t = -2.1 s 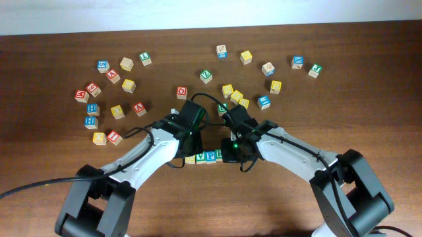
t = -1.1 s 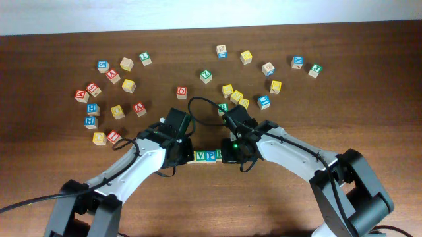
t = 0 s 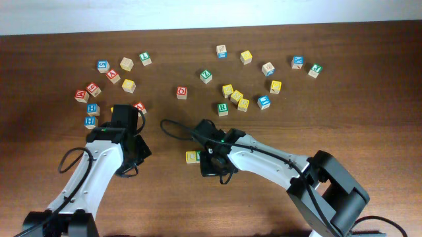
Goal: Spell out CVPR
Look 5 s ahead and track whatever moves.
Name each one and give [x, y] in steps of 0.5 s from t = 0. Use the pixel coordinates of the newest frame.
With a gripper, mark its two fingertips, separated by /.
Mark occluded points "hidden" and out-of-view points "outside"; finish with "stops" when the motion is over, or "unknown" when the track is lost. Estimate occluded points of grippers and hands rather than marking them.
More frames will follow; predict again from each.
robot's left gripper: [136, 161]/[136, 161] [136, 161]/[136, 161] [136, 161]/[136, 161] [136, 161]/[136, 161] [149, 165]/[149, 165] [177, 157]/[177, 157] [184, 156]/[184, 156] [181, 157]/[181, 157] [145, 157]/[175, 149] stops
robot's right gripper: [211, 170]/[211, 170] [209, 167]/[209, 167] [208, 166]/[208, 166] [207, 165]/[207, 165] [233, 157]/[234, 157] [231, 153]/[231, 153] [227, 155]/[227, 155] [227, 155]/[228, 155] [251, 156]/[287, 157] [273, 189]/[312, 185] [306, 160]/[347, 157]

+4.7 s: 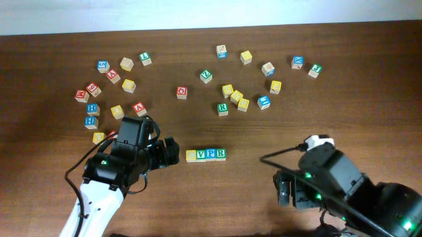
robot's left gripper: [144, 157]/[175, 149] [143, 157]/[175, 149] [144, 157]/[175, 149] [144, 157]/[175, 149] [144, 157]/[175, 149] [141, 158]/[174, 156] [115, 170]/[148, 165] [114, 158]/[149, 159] [108, 151]/[144, 150] [107, 151]/[143, 150] [103, 153]/[138, 149]
robot's right gripper: [275, 179]/[314, 175] [304, 160]/[343, 154] [285, 145]/[318, 138] stops

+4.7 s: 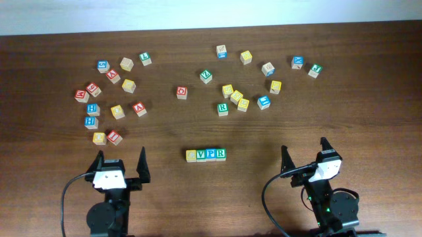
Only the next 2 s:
robot's right gripper: [284, 146]/[317, 140] [284, 146]/[317, 140] [293, 143]/[326, 141] stops

